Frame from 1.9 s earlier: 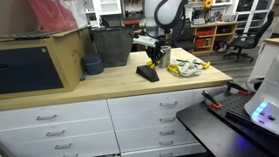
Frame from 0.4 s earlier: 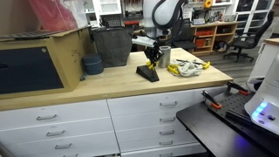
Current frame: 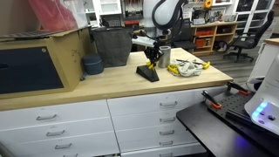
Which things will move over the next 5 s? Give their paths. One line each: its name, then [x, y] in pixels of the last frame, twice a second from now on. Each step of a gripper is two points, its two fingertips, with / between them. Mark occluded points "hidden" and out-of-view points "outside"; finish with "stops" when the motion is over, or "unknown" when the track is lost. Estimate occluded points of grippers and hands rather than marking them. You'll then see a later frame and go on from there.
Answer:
yellow T-handle hex key: [152, 68] [152, 68] [152, 68] [153, 68] [155, 67] [159, 65] stops
gripper: [154, 66]/[152, 65] [154, 66]/[152, 65] [155, 66]/[153, 65] [155, 66]/[153, 65] [158, 65]/[156, 64] [162, 63]/[160, 62] [166, 66]/[159, 63] [167, 65]/[157, 62] [166, 58]/[156, 55] [167, 55]/[154, 53] [183, 52]/[168, 54]

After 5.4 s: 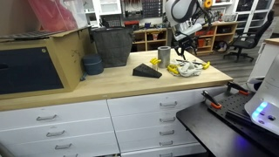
gripper: [195, 55]/[185, 59] [182, 64]/[180, 65] [179, 66]/[179, 66] [179, 67]/[179, 67] [174, 64]/[174, 64] [167, 64]/[167, 64] [162, 67]/[162, 67] [160, 70]/[159, 70] [159, 74]/[159, 74] [159, 75]/[159, 75] [162, 73]/[161, 73]

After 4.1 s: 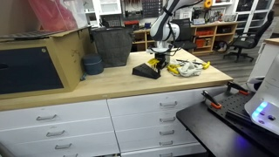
gripper: [159, 74]/[159, 74] [160, 75]/[159, 75] [162, 72]/[162, 72] [156, 59]/[156, 59] [148, 51]/[148, 51] [145, 52]/[145, 52] [142, 59]/[142, 59] [142, 66]/[142, 66] [145, 67]/[145, 67] [146, 63]/[146, 63] [154, 49]/[154, 49]

